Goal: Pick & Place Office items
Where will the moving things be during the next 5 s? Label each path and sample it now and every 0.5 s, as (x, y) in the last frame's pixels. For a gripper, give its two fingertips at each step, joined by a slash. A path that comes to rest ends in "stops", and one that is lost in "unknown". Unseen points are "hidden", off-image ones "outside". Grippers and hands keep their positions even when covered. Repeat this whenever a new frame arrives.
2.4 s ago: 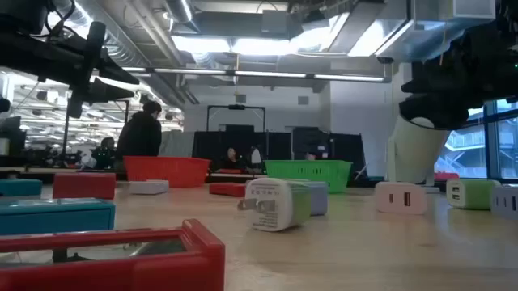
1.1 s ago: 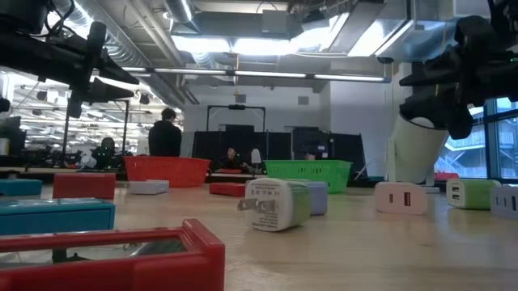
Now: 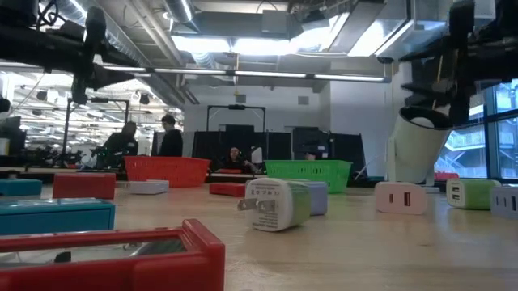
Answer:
green and white USB charger: (474, 194) (474, 194) (474, 194) (474, 194) (474, 194) (465, 193) (393, 137) (315, 72) (289, 21) (299, 103) (300, 132)
robot's left gripper: (135, 76)/(139, 65) (127, 78)/(133, 68) (124, 80)/(131, 71) (122, 97)/(129, 89) (117, 112)/(125, 106) stops
robot's right gripper: (398, 58)/(400, 83) (389, 29)/(393, 51) (373, 51)/(371, 68) (447, 109)/(430, 129) (481, 186)/(451, 190) (481, 206)/(463, 206) (380, 142)/(374, 144) (298, 53)/(304, 57) (277, 14)/(282, 21) (286, 106)/(294, 109) (286, 158)/(295, 161)

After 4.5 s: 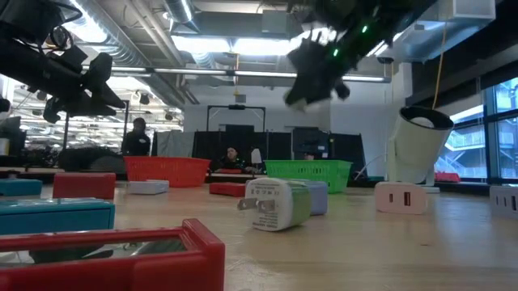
green and white USB charger: (299, 103) (300, 132) (300, 156) hidden hidden hidden hidden hidden hidden hidden hidden
lavender USB charger: (288, 190) (288, 190) (288, 190) (288, 190) (288, 190) (288, 190) (288, 190) (288, 190) (288, 190) (282, 178) (273, 129)
robot's right gripper: (286, 106)/(294, 109) (286, 158)/(295, 161) (299, 165)/(307, 165) (299, 164)/(310, 163) (292, 147)/(308, 151) (300, 110)/(299, 124) (267, 130)/(264, 142) (276, 179)/(267, 180) (279, 199)/(272, 197) (275, 196)/(274, 195) (259, 129)/(267, 136)

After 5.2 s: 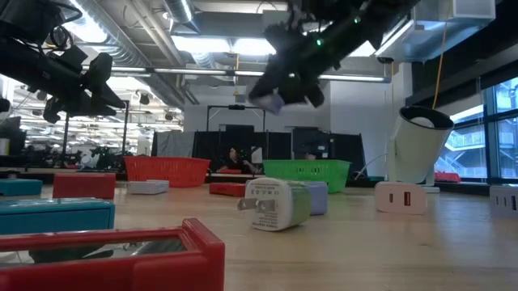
lavender USB charger: (269, 101) (271, 42) (276, 25) (282, 19) (284, 18) (288, 46) (303, 100) (313, 137) (317, 160) hidden hidden
robot's right gripper: (251, 96)/(262, 106) (244, 29)/(253, 46) (254, 3)/(262, 22) outside/(273, 16) (267, 4)/(274, 21) (267, 28)/(275, 43) (297, 105)/(310, 111) (298, 147)/(312, 150) (300, 169)/(315, 169) (298, 169)/(317, 169) (291, 145)/(312, 147)

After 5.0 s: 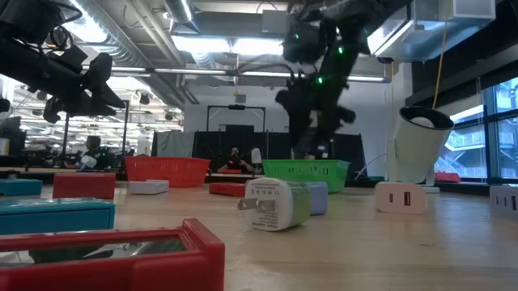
pink USB charger: (401, 198) (401, 198) (401, 198) (401, 198) (401, 198) (401, 198) (394, 197) (361, 157) (299, 70) hidden hidden
robot's right gripper: (291, 145)/(312, 147) (331, 123)/(344, 124) (391, 118)/(395, 120) (452, 146)/(414, 149) (422, 149)/(355, 142) (437, 193)/(364, 186) (415, 211)/(370, 206) (384, 172)/(352, 168) (283, 51)/(280, 56) outside outside

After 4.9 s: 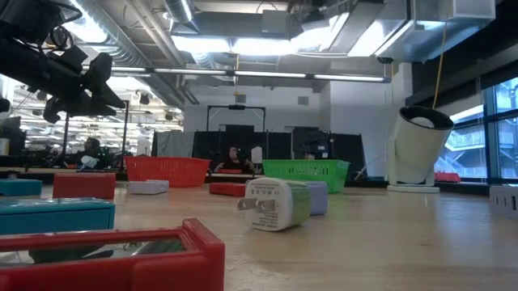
pink USB charger: hidden hidden (296, 101) (297, 140) (301, 155) (306, 157) (310, 160) (310, 160) hidden hidden hidden
robot's right gripper: outside (271, 42)/(282, 53) (280, 97)/(293, 104) (284, 143)/(297, 147) (287, 156)/(301, 160) (293, 159)/(307, 162) (296, 162)/(310, 165) (294, 161)/(310, 165) (289, 141)/(310, 150) (386, 111)/(389, 125) (476, 111)/(446, 130)

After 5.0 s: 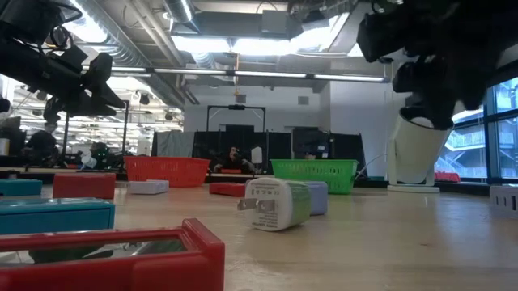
grey-lavender multi-port charger: (507, 201) (507, 201) hidden hidden hidden hidden hidden hidden (488, 144) (338, 31) hidden
robot's right gripper: (476, 111)/(446, 130) outside/(471, 172) outside/(492, 204) (509, 158)/(465, 164) outside/(508, 176) outside outside outside (516, 167)/(496, 164) (309, 30)/(316, 33) outside

